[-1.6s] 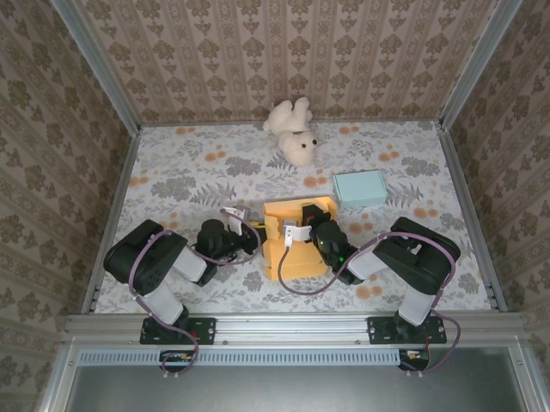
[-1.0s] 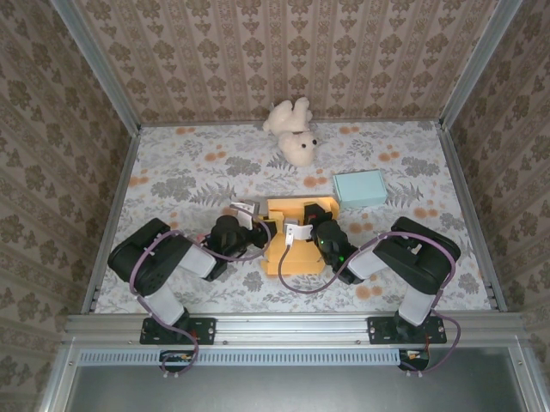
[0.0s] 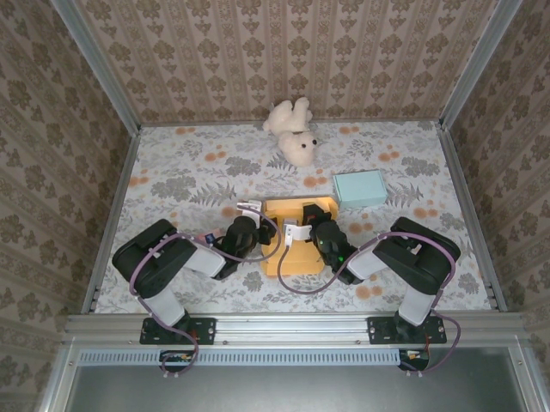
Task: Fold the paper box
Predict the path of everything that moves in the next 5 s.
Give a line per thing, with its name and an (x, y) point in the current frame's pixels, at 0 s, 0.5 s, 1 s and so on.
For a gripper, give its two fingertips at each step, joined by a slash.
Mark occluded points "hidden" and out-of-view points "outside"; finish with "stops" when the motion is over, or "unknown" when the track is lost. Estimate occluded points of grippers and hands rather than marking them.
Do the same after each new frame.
yellow paper box: (297, 236) (292, 235) (286, 235) (282, 233) (281, 230) (278, 236) (285, 253) (285, 256) (280, 254) stops
robot's left gripper: (261, 215)/(272, 217) (256, 215)/(266, 217) (251, 212)/(255, 211) (254, 211)/(256, 211) (253, 209)/(255, 209) (253, 213)/(255, 213) (273, 222)/(274, 223) (276, 224)/(277, 225) (275, 221)/(276, 221) stops
robot's right gripper: (305, 205)/(305, 205) (304, 205)/(304, 204) (297, 204)/(297, 204) (295, 206)/(295, 205) (299, 209)/(302, 202) (303, 212)/(316, 192) (313, 193)/(330, 181) (299, 217)/(311, 208) (289, 220)/(298, 213) (282, 224)/(289, 219) (289, 220)/(297, 215)

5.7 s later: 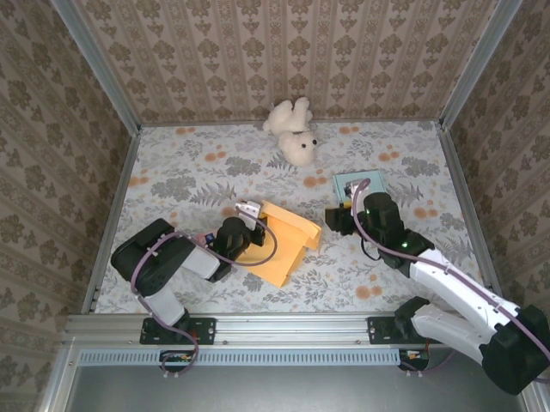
robot's right gripper: (326, 210)/(340, 206) (315, 229)/(331, 225) (303, 227)/(319, 223) (294, 227)/(308, 224) (305, 232)/(321, 229) (318, 233)/(334, 232) (312, 233)/(327, 231) (295, 237)/(309, 234) (301, 236)/(317, 231) (322, 234)/(339, 229) (319, 239)/(333, 235)

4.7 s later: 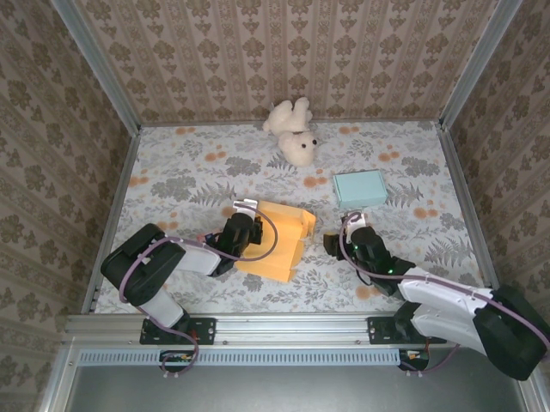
yellow paper box: (275, 240) (275, 241) (273, 241) (270, 240) (274, 237) (281, 234) (285, 234) (285, 234) (280, 242) stops
robot's right gripper: (327, 234)/(343, 230) (313, 240)/(326, 234) (303, 239)/(313, 233) (296, 237)/(304, 232) (296, 230)/(306, 225) (305, 222)/(313, 219) (301, 220)/(308, 217) (293, 224)/(301, 220) (307, 223)/(320, 217) (327, 227)/(346, 222) (313, 237)/(327, 229)

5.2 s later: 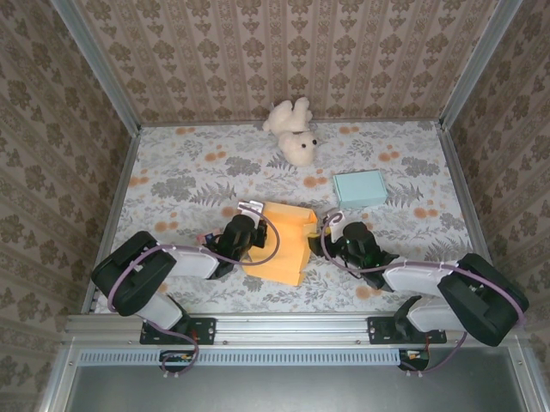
yellow paper box: (279, 242) (284, 240) (286, 240) (289, 239) (293, 236) (281, 234) stops
robot's left gripper: (260, 218)/(262, 218) (261, 218)/(262, 218) (265, 222)/(266, 223) (260, 221)/(261, 221) (263, 220)/(264, 220) (251, 222)/(252, 222) (242, 223)/(243, 223) (242, 223)/(244, 223) (244, 224)/(245, 223) (245, 227)/(246, 226) (249, 227)/(250, 226)
robot's right gripper: (310, 235)/(322, 228) (303, 226)/(313, 221) (306, 217)/(315, 214) (306, 215)/(315, 212) (313, 208)/(321, 206) (300, 219)/(317, 214) (296, 226)/(311, 218) (289, 220)/(300, 213) (290, 216)/(296, 212) (293, 207)/(297, 206) (297, 201)/(302, 200)

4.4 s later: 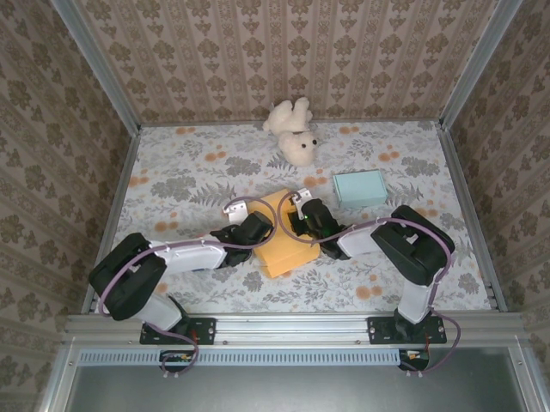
yellow paper box: (280, 233) (279, 233) (278, 233) (278, 233) (278, 233) (277, 233) (273, 229) (270, 229) (268, 230) (270, 231) (275, 233)
robot's left gripper: (245, 226)/(246, 226) (249, 226)/(250, 226) (242, 231)/(243, 230) (241, 232)/(242, 231) (242, 230)/(243, 230) (242, 230)/(243, 229) (237, 221)/(238, 221) (242, 208)/(243, 208) (267, 189)/(267, 190) (272, 218)/(272, 219) (276, 222)/(276, 223)
robot's right gripper: (293, 211)/(297, 209) (299, 202)/(303, 201) (288, 208)/(302, 204) (281, 208)/(296, 202) (282, 194)/(288, 191) (282, 203)/(295, 197) (295, 205)/(315, 196) (348, 204)/(382, 199) (369, 205)/(403, 205) (374, 206)/(408, 207) (373, 207)/(408, 208)

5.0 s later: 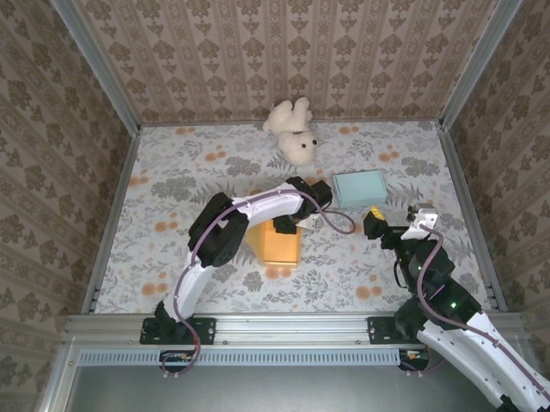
yellow paper box: (275, 233) (281, 228) (286, 224) (286, 224) (286, 224) (286, 224) (278, 218) (267, 209) (266, 207) (268, 213) (267, 218)
robot's left gripper: (276, 222)/(276, 223) (280, 214)/(280, 215) (287, 204)/(286, 213) (291, 175)/(295, 187) (248, 179)/(273, 187) (254, 203)/(268, 206) (269, 189)/(269, 189) (256, 186)/(256, 186) (257, 187)/(257, 187) (259, 191)/(259, 191) (261, 194)/(261, 194)
robot's right gripper: (373, 207)/(408, 208) (373, 207)/(408, 208) (373, 207)/(408, 208) (371, 208)/(406, 208) (366, 210)/(400, 209) (365, 210)/(399, 209) (351, 211)/(384, 205) (327, 202)/(345, 186) (304, 189)/(310, 175) (292, 201)/(295, 187) (284, 204)/(285, 196)

